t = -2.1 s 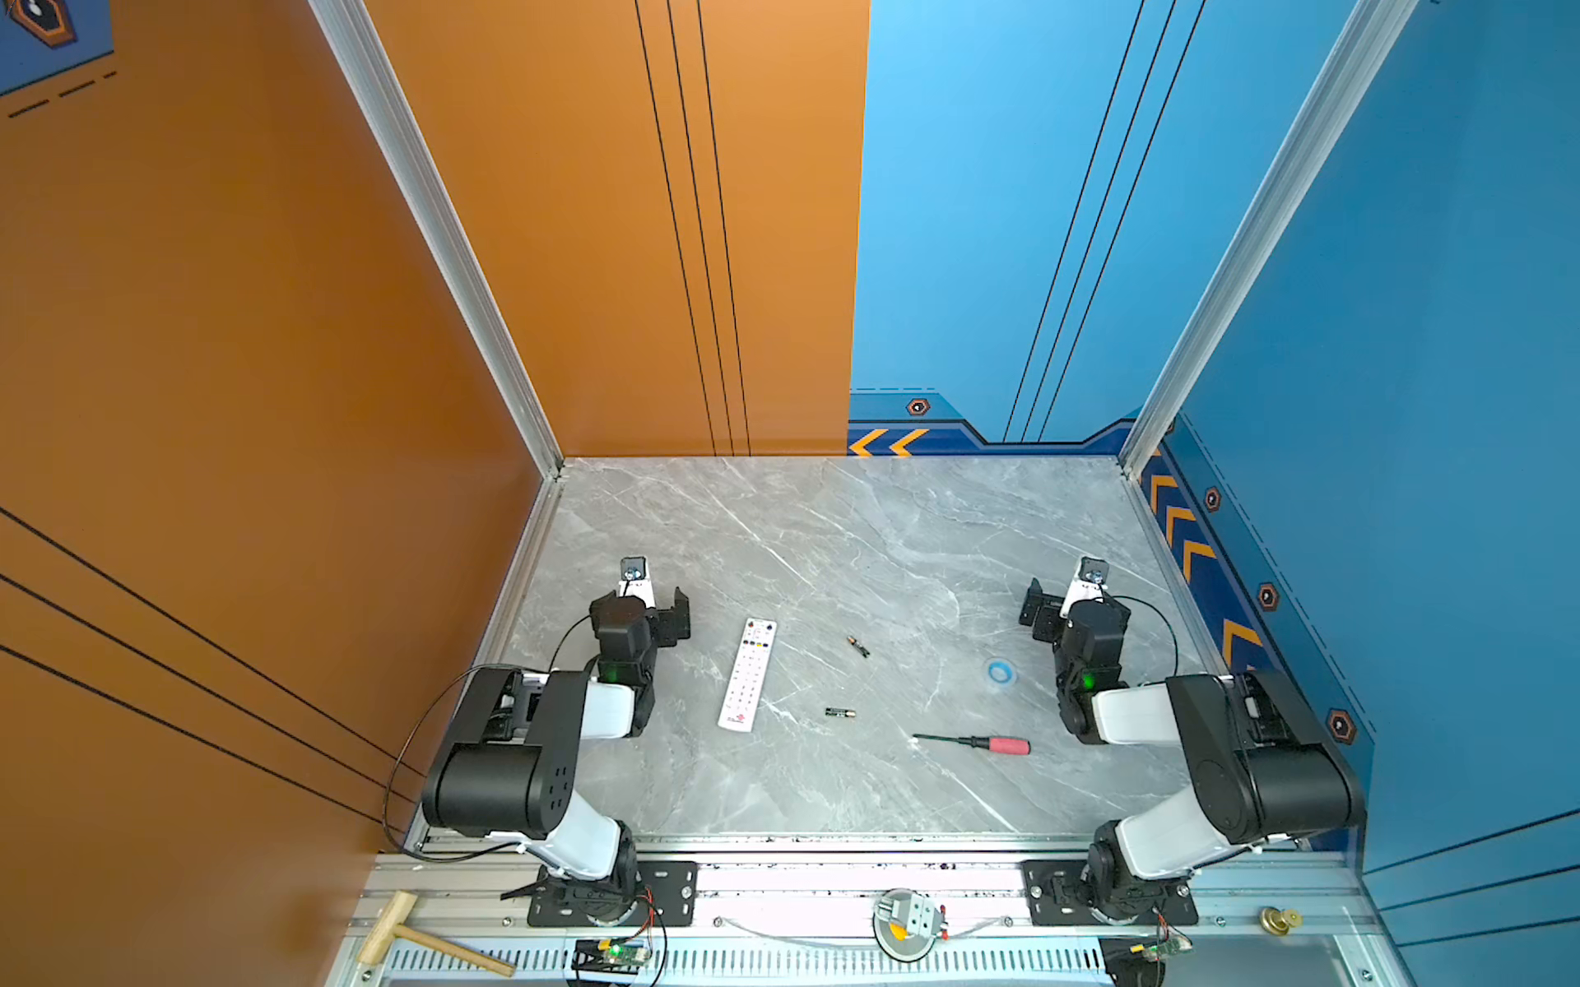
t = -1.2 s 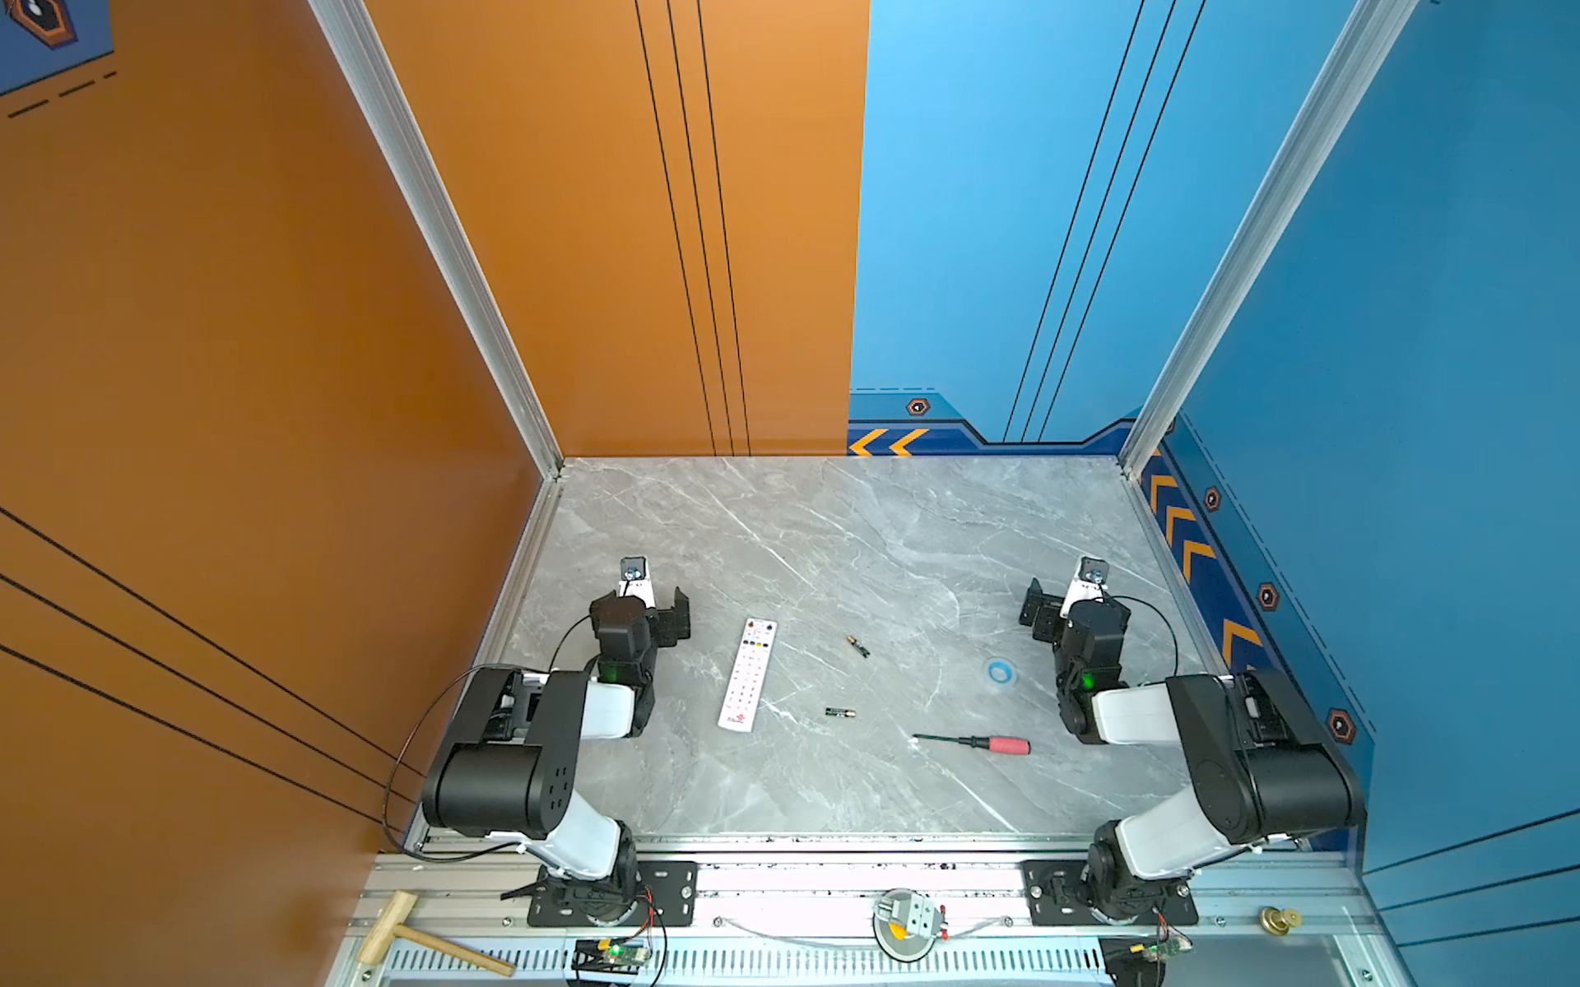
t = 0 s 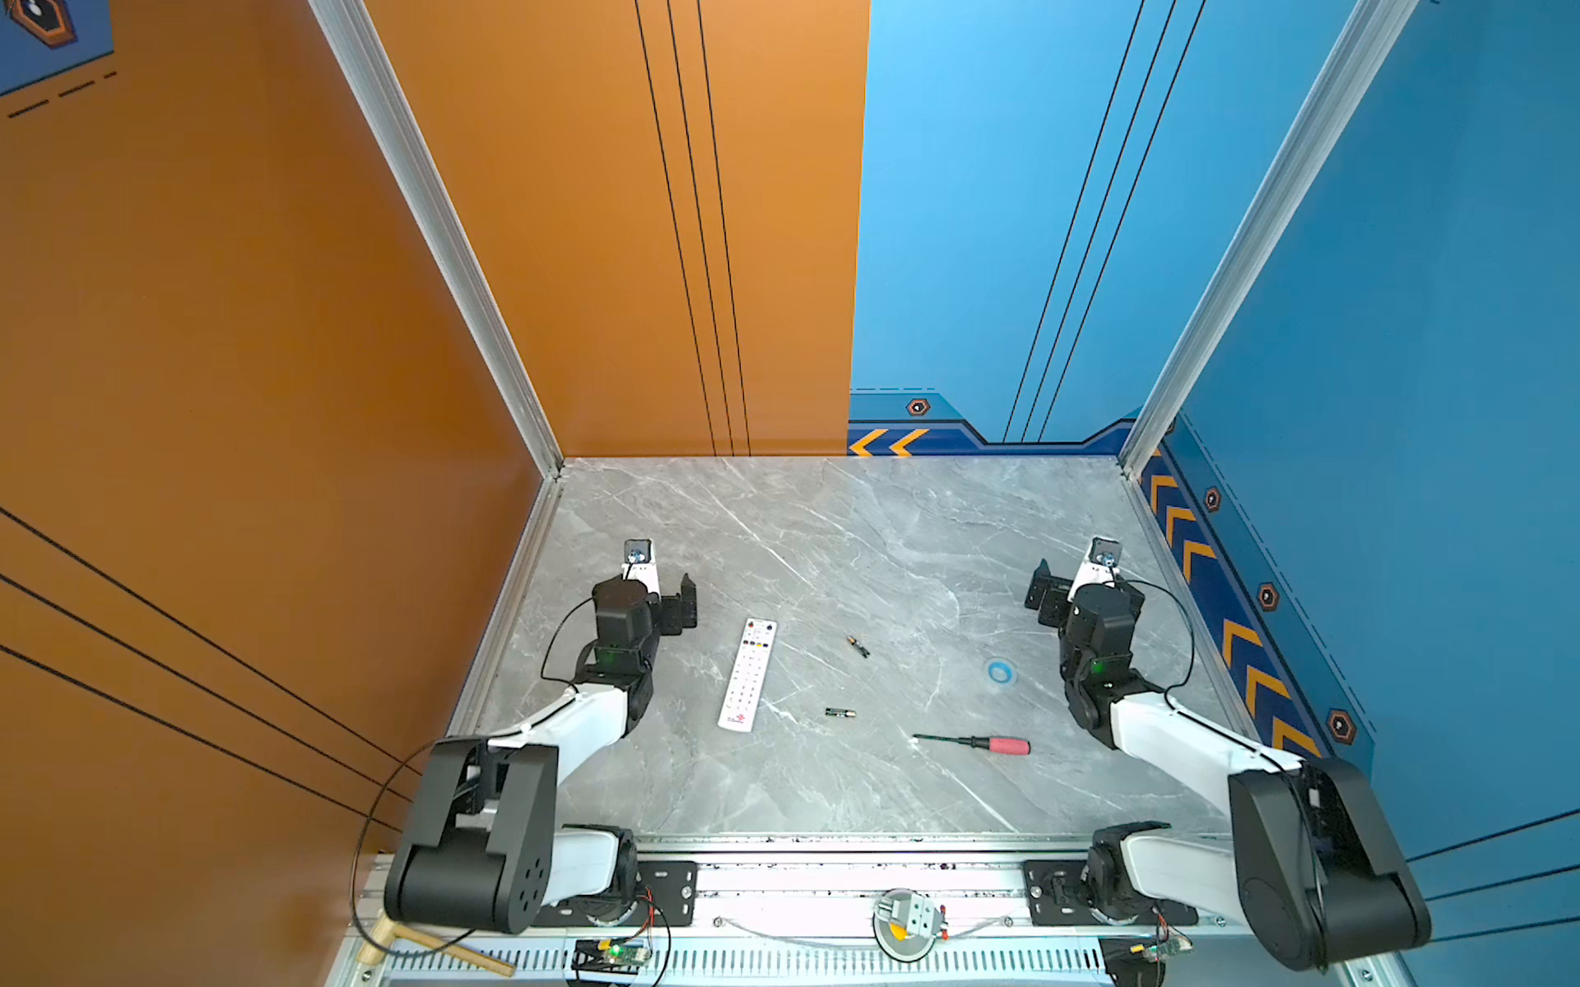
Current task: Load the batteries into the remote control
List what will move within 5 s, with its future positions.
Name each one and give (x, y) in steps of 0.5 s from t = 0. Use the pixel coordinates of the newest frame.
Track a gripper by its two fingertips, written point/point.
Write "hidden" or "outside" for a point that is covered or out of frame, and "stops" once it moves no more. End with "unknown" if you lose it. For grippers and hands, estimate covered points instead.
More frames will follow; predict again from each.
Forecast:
white remote control: (746, 674) (746, 674) (746, 674) (746, 674) (746, 674) (744, 674) (765, 644) (796, 606) (824, 575) (839, 558) (846, 557)
robot's left gripper: (625, 578)/(686, 578) (664, 567)/(729, 566) (720, 634)/(778, 642) (724, 653)/(781, 665) (729, 656)/(772, 666) (738, 657)/(766, 663) (756, 625)/(785, 629) (800, 567)/(824, 568) (825, 551)/(842, 554) (839, 536)/(851, 542) (850, 535)/(860, 543)
robot's right gripper: (1047, 564)/(1114, 579) (1008, 577)/(1076, 588) (931, 614)/(994, 606) (909, 625)/(969, 611) (906, 625)/(966, 609) (912, 619)/(971, 605) (920, 622)/(975, 615) (893, 624)/(928, 611) (864, 627)/(886, 605) (853, 621)/(871, 599) (840, 610)/(848, 592)

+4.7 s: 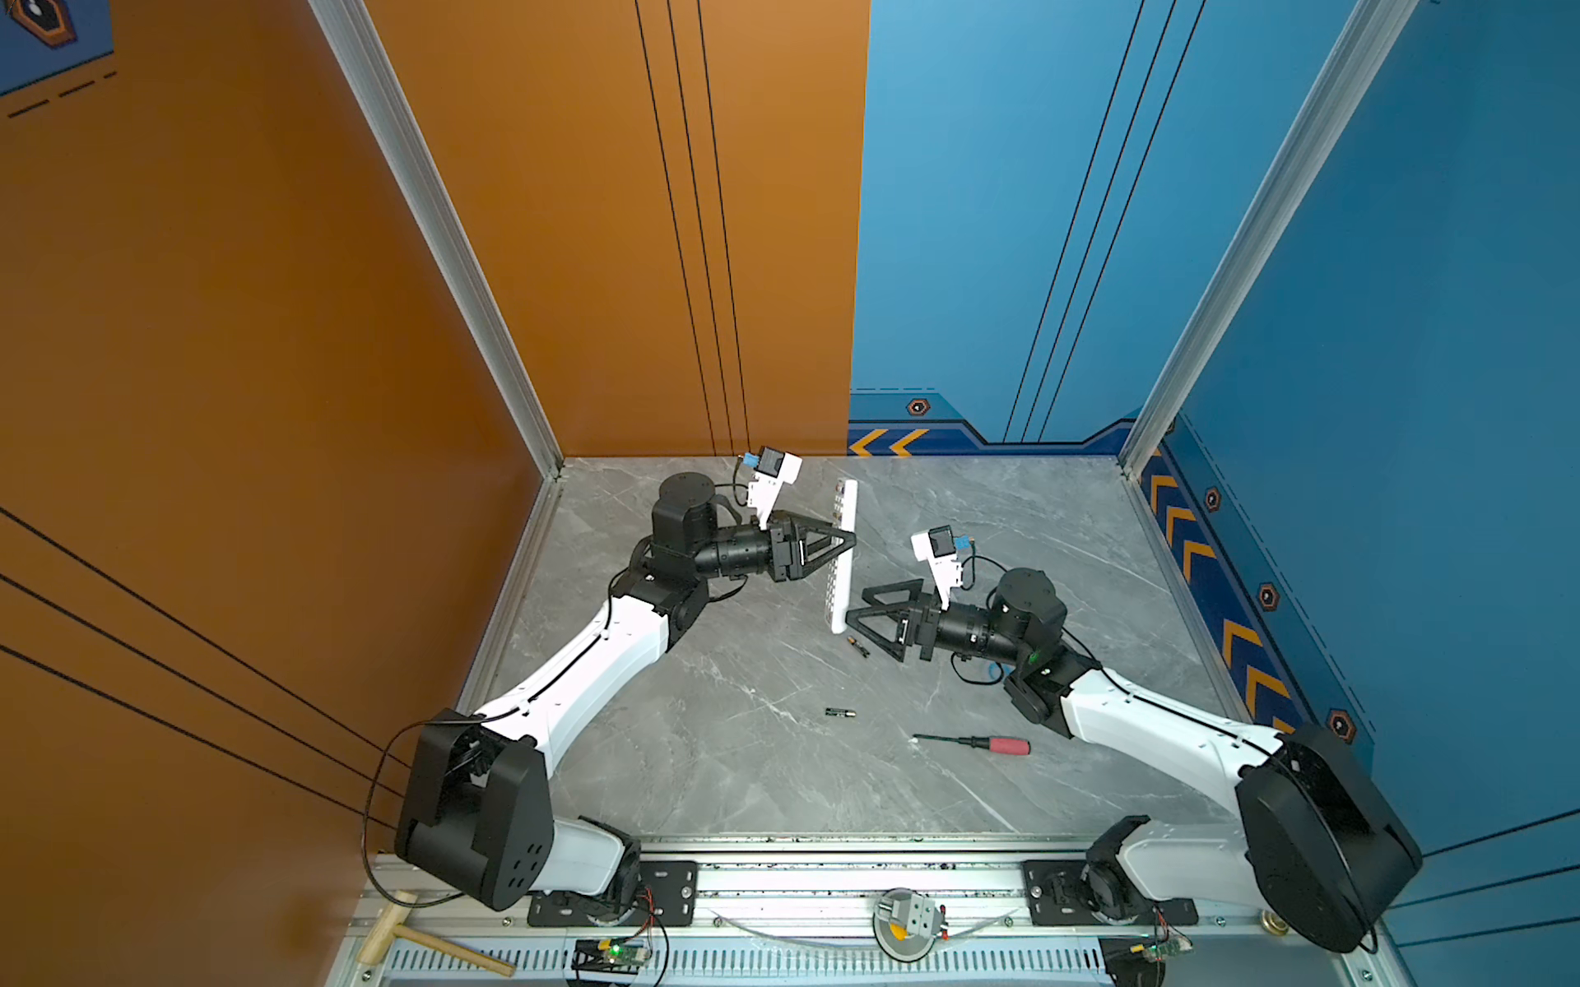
white remote control: (842, 555) (849, 558) (852, 560) (852, 565) (850, 569) (852, 573) (865, 579) (881, 590) (884, 590) (880, 594) (871, 597)
robot's left gripper: (844, 533)/(854, 540) (850, 535)/(860, 543) (854, 537)/(862, 546) (854, 543)/(862, 551) (854, 544)/(862, 552) (847, 539)/(865, 555) (816, 545)/(850, 555) (789, 559)/(832, 568) (803, 577)/(852, 587) (820, 563)/(859, 570) (830, 555)/(865, 560)
robot's right gripper: (849, 616)/(863, 595) (833, 610)/(840, 592) (831, 608)/(835, 594) (830, 608)/(833, 598) (831, 609)/(834, 600) (832, 615)/(838, 604) (851, 620)/(866, 609) (871, 639)/(893, 625) stops

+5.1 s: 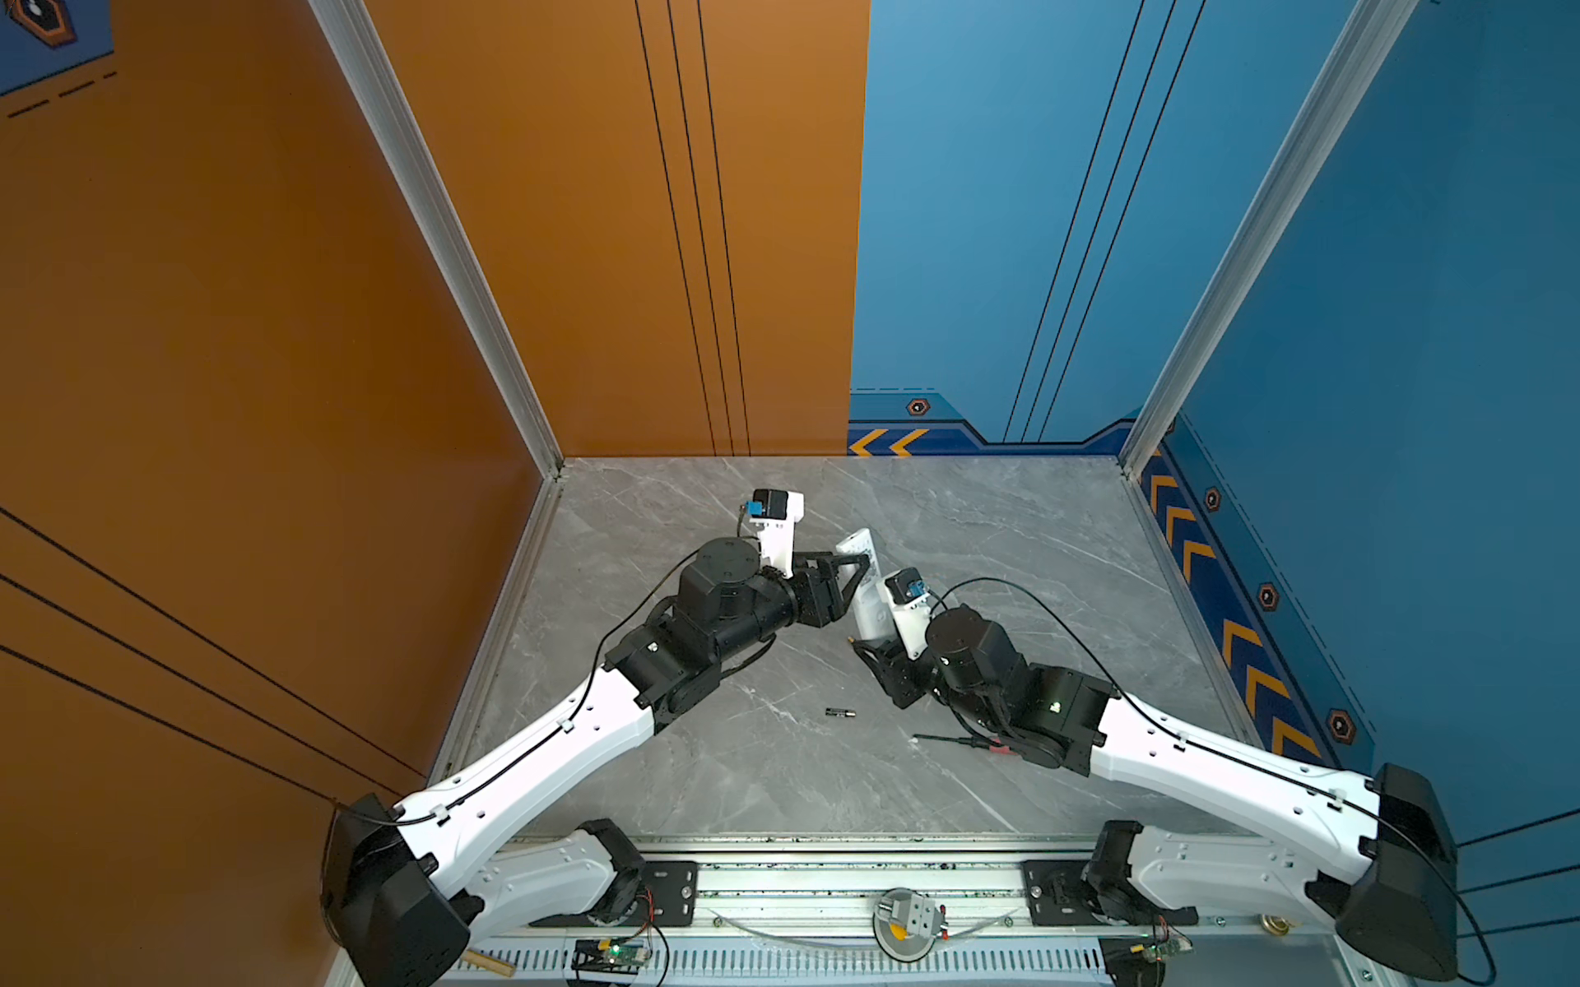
white remote control: (869, 597) (864, 597) (861, 599) (858, 600) (856, 599) (849, 598) (835, 600) (825, 607) (819, 616) stops
robot's left gripper: (834, 557)/(867, 561) (846, 558)/(875, 561) (853, 557)/(877, 560) (857, 562)/(870, 563) (856, 563)/(866, 564) (850, 560)/(860, 560) (839, 555)/(848, 555) (832, 566)/(839, 568) (828, 572)/(833, 574) (831, 580)/(836, 582) (833, 586)/(837, 587)
robot's right gripper: (860, 643)/(887, 626) (856, 643)/(882, 626) (855, 642)/(882, 625) (851, 646)/(877, 629) (849, 647)/(875, 630) (840, 648)/(873, 625) (825, 660)/(874, 616) (855, 692)/(890, 624) (867, 701)/(888, 622) (847, 697)/(859, 617) (835, 715)/(837, 633)

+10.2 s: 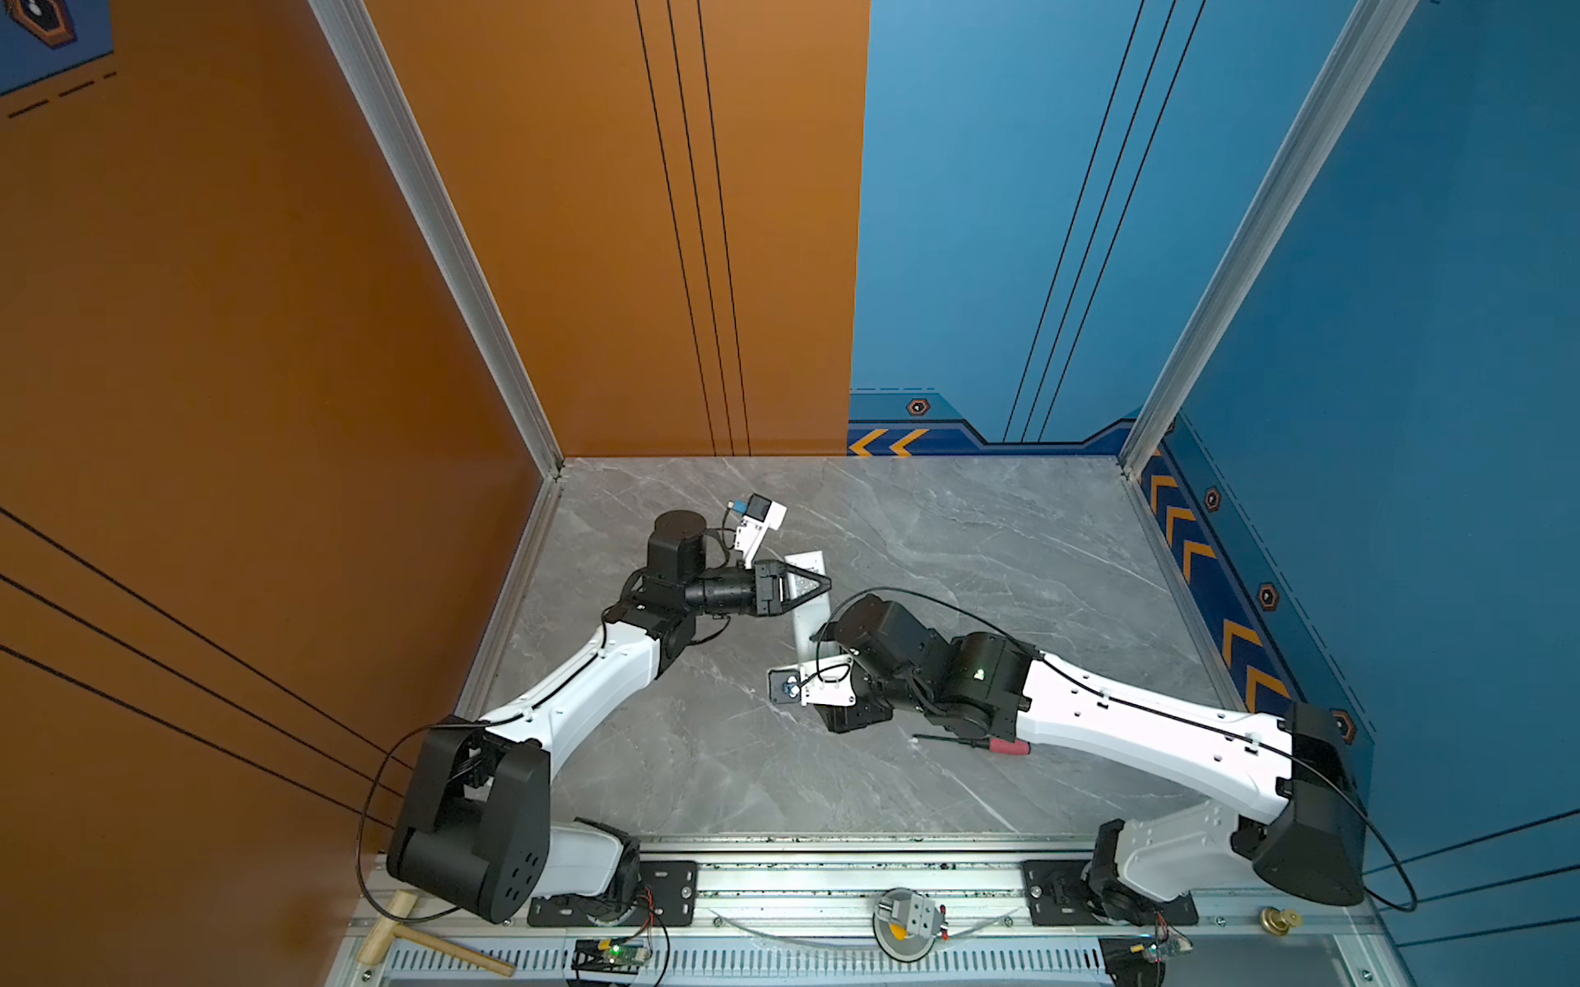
robot's left gripper: (824, 583)/(828, 583) (824, 583)/(828, 583) (824, 583)/(828, 583) (824, 583)/(828, 583) (824, 583)/(828, 583) (825, 580)/(828, 581) (824, 579)/(827, 580) (823, 578)/(827, 578) (817, 570)/(821, 569) (793, 581)/(800, 578) (787, 587)/(793, 584)
robot's right gripper: (817, 701)/(814, 642) (817, 699)/(814, 644) (818, 697)/(815, 643) (819, 697)/(816, 643) (819, 697)/(817, 643) (820, 703)/(817, 638) (820, 709)/(816, 636) (820, 714)/(815, 635) (818, 664)/(849, 586) (829, 615)/(888, 572) (805, 651)/(860, 615)

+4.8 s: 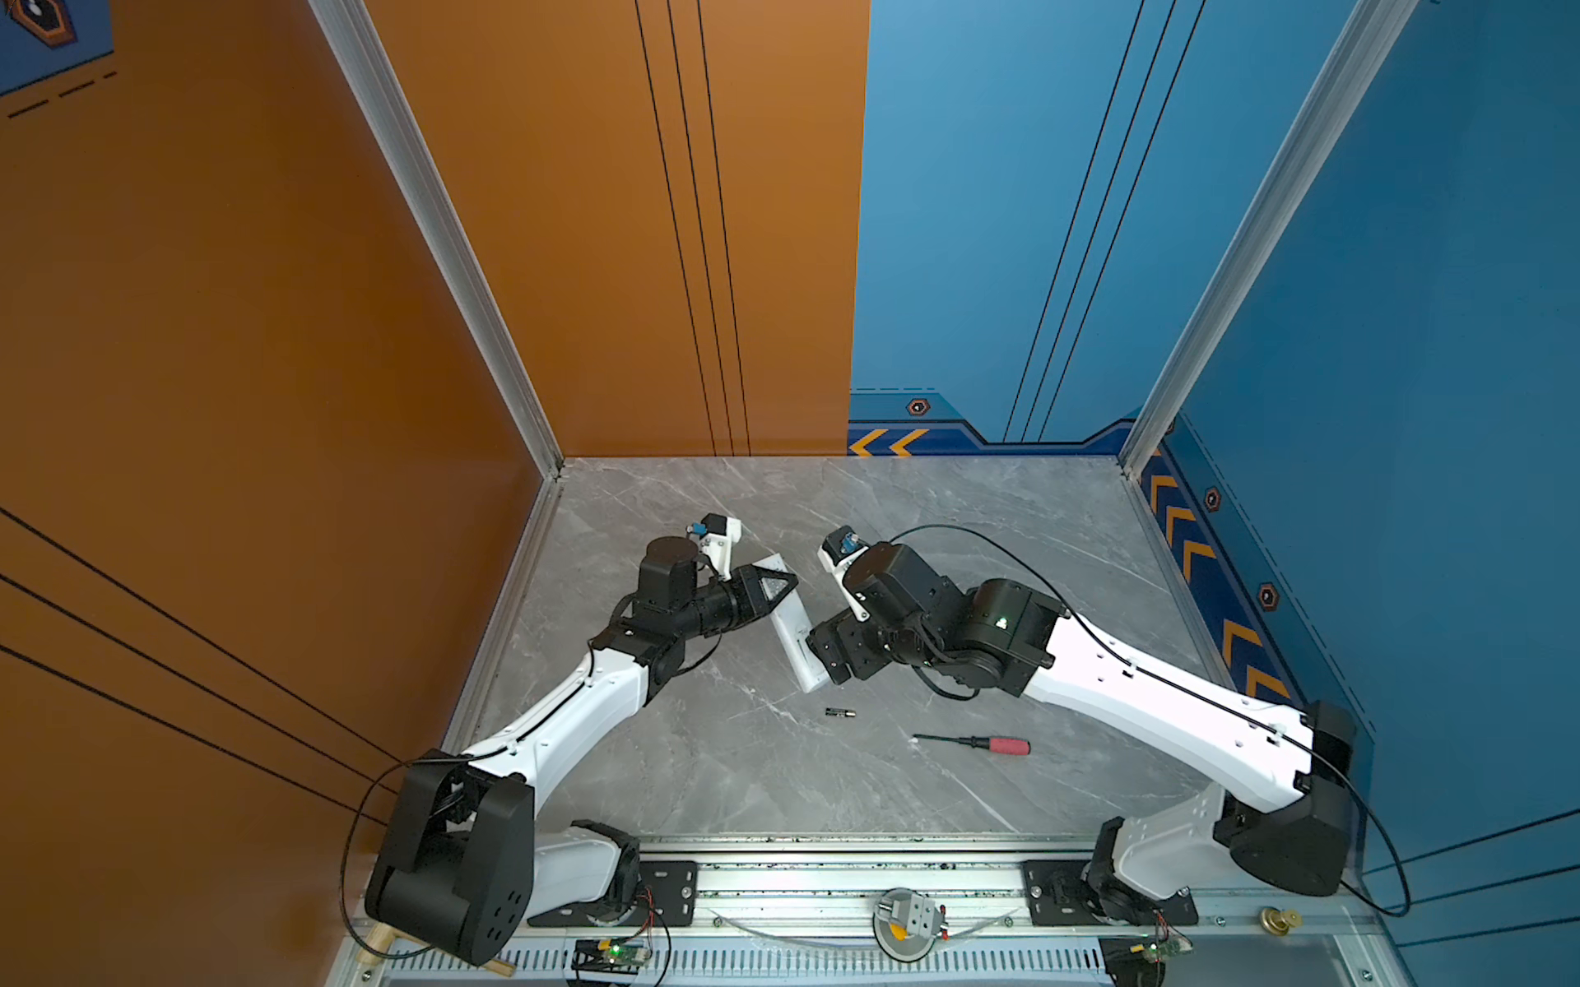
robot's right gripper: (814, 640)/(871, 604) (793, 658)/(847, 625) (785, 665)/(834, 636) (790, 661)/(827, 640) (788, 657)/(819, 640) (790, 657)/(811, 645) stops

